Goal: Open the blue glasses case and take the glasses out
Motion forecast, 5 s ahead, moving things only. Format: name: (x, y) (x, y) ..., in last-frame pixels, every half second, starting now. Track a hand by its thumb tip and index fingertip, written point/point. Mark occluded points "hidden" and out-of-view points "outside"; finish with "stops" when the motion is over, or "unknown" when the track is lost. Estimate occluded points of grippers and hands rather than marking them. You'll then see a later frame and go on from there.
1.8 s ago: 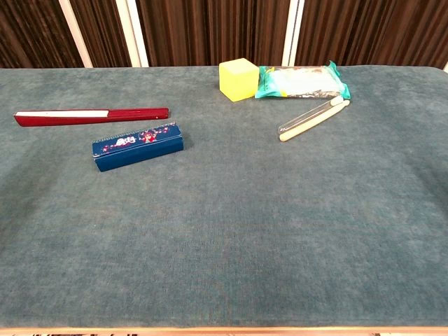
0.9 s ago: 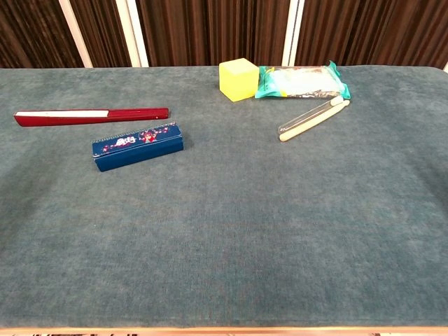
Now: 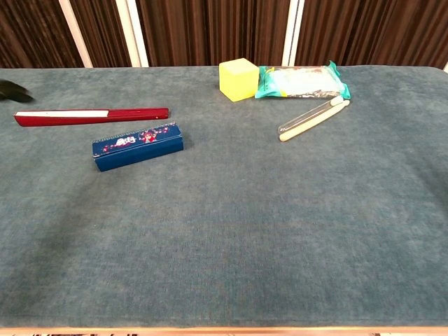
left robot hand: (0, 147)/(34, 99) (41, 172)/(86, 134) (68, 191)/(118, 159) (69, 194)/(116, 164) (56, 190)/(102, 160) (55, 167)/(97, 108) (82, 149)/(99, 111) (93, 149)/(107, 120) (100, 148)/(112, 126) (103, 147)/(112, 129) (105, 147)/(112, 131)

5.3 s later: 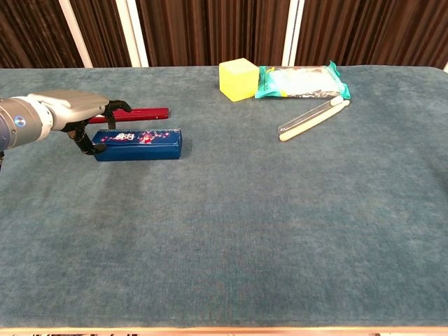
blue glasses case: (137, 145) (137, 144) (137, 143) (138, 140) (139, 136) (139, 137) (139, 137) (135, 139) (115, 149) (97, 174) (113, 190)
wire-frame glasses: hidden hidden hidden hidden hidden hidden hidden hidden hidden (118, 167) (132, 170)
left robot hand: (106, 146)/(113, 132) (108, 144)/(113, 130) (109, 140)/(113, 129) (111, 129)/(113, 121) (113, 116)/(115, 106) (110, 121)/(117, 102) (84, 156)/(110, 124) (77, 173)/(102, 143) (52, 192)/(76, 160) (79, 214)/(111, 185) (127, 192)/(157, 164)

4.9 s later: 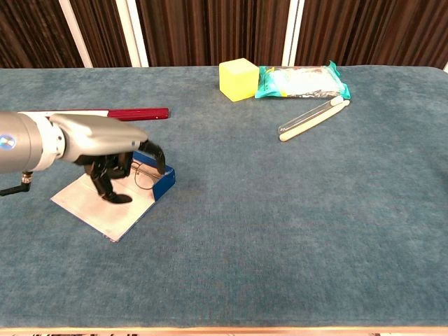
blue glasses case: (113, 190) (113, 190) (113, 190) (111, 197) (97, 204) (97, 204) (97, 204) (97, 204) (96, 202) (93, 187) (87, 166)
wire-frame glasses: (132, 170) (132, 170) (132, 170) (123, 174) (106, 181) (106, 181) (106, 181) (106, 181) (107, 178) (104, 163) (95, 146)
left robot hand: (131, 200)/(162, 173) (109, 164)/(141, 126) (99, 171)/(127, 139) (72, 176)/(94, 155) (59, 176)/(81, 157) (87, 163)/(101, 144) (99, 168)/(109, 154) (100, 171)/(108, 161) (101, 168)/(108, 161) (99, 152)/(106, 144) (90, 133)/(97, 125)

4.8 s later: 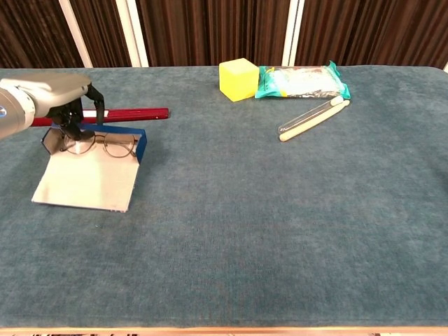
blue glasses case: (90, 167) (83, 165) (76, 165) (71, 164) (65, 167) (60, 169) (59, 164) (59, 162) (59, 167) stops
wire-frame glasses: (99, 144) (91, 149) (84, 152) (78, 152) (72, 155) (67, 158) (64, 158) (61, 175) (57, 204) stops
left robot hand: (94, 134)/(100, 126) (85, 133)/(92, 125) (79, 133)/(85, 124) (73, 131)/(79, 122) (68, 134)/(76, 124) (64, 135)/(72, 126) (62, 129)/(69, 120) (60, 129)/(67, 119) (58, 139)/(66, 122) (63, 146)/(73, 118) (51, 184)/(56, 167)

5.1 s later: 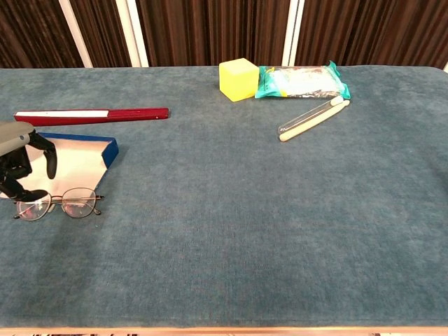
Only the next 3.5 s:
wire-frame glasses: (57, 204) (57, 204) (57, 204) (57, 204) (59, 204) (76, 189) (126, 181) (172, 183)
left robot hand: (47, 192)/(51, 178) (48, 197)/(51, 185) (57, 200)/(60, 192) (58, 202)/(59, 195) (60, 198)/(61, 195) (75, 184)/(76, 180) (124, 177)/(126, 173) (166, 184)/(171, 167)

